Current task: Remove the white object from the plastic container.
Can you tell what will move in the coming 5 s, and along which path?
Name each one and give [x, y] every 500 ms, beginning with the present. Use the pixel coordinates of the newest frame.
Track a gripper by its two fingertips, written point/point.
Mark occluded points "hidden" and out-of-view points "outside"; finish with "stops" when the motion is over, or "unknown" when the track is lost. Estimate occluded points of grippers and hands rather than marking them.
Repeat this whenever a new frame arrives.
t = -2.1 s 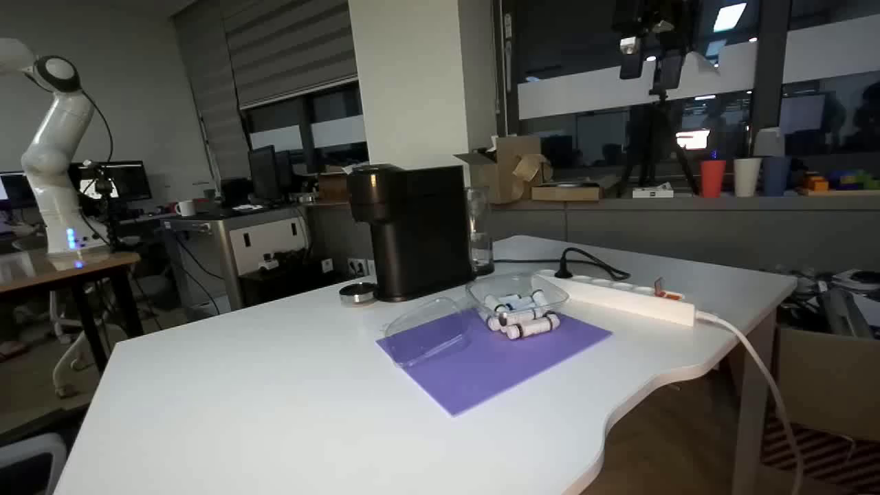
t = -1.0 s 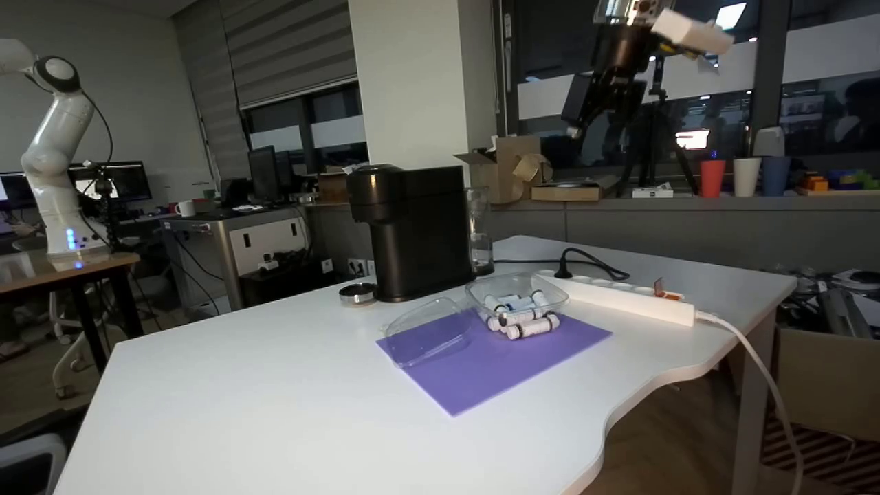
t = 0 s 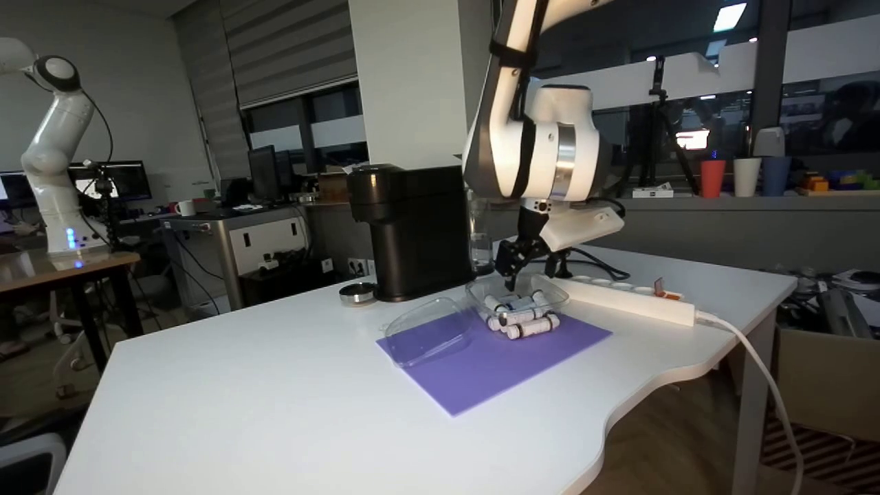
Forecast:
small white bottle with yellow band: [498, 307] [498, 307] [497, 306] [496, 305] [496, 304] [496, 304] [496, 304] [498, 304] [500, 304] [489, 298] [465, 285]
gripper: [547, 275]/[512, 288] [526, 288]/[493, 299] [506, 298]/[492, 303] [498, 296]/[498, 296] [510, 271]/[495, 274] [536, 281]/[501, 289] [530, 292]/[491, 300] [513, 302]/[496, 306] [508, 302]/[498, 305] [504, 292]/[494, 294] [486, 254]/[476, 255]

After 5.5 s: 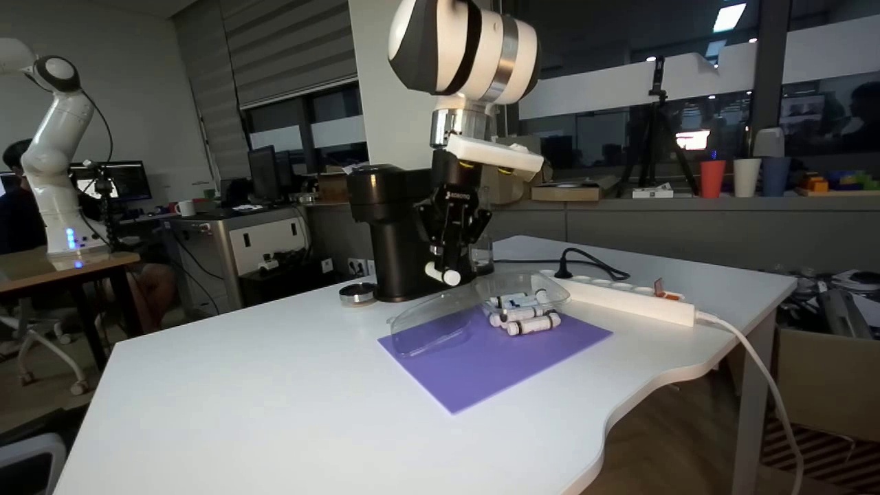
small white bottle with yellow band: [443, 274] [439, 338] [451, 360] [459, 362] [461, 368] [452, 382] [421, 392] [419, 384] [422, 383] [425, 382] [408, 392]
gripper: [453, 270]/[442, 270] [452, 334]/[440, 337] [463, 351]/[453, 355] [474, 355]/[464, 359] [475, 353]/[465, 357] [464, 372]/[454, 377] [433, 383]/[424, 389] [431, 377]/[419, 382] [435, 374]/[422, 378] [435, 377]/[422, 381] [448, 373]/[412, 384]

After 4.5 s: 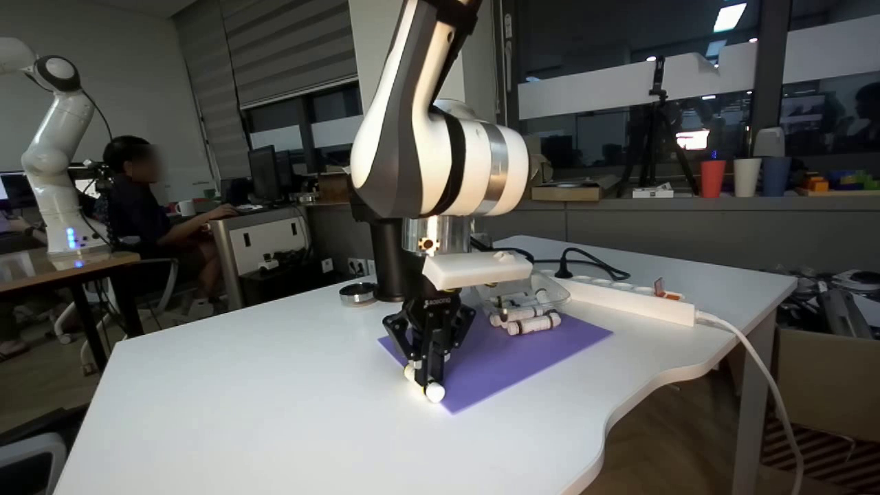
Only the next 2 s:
small white bottle with yellow band: [425, 382] [407, 392] [393, 399] [385, 404] [380, 407]
gripper: [436, 377]/[422, 381] [449, 372]/[411, 383] [453, 363]/[401, 378] [430, 370]/[375, 386] [419, 378]/[364, 395]

